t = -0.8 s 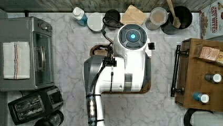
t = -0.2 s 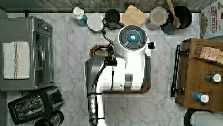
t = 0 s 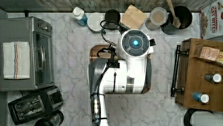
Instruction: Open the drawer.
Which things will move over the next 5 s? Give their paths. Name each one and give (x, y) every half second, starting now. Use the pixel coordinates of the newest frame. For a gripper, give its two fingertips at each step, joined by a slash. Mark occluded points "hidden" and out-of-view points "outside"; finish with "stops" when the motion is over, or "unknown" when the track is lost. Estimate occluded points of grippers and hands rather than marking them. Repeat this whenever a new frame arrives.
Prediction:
gripper: (132, 59)/(116, 50) (149, 63)/(132, 58) (178, 67)/(162, 61) (193, 74)/(177, 69) (189, 67)/(173, 65) (180, 64)/(164, 62) (180, 66)/(164, 64) (184, 68)/(169, 65) (186, 71)/(171, 67) (180, 72)/(166, 67) (179, 70)/(165, 66)

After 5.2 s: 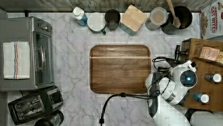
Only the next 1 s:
wooden drawer with black handle: (201, 74) (194, 74) (183, 72)
gripper: (177, 72)/(163, 69) (171, 74)/(157, 69) (160, 72)/(147, 68)

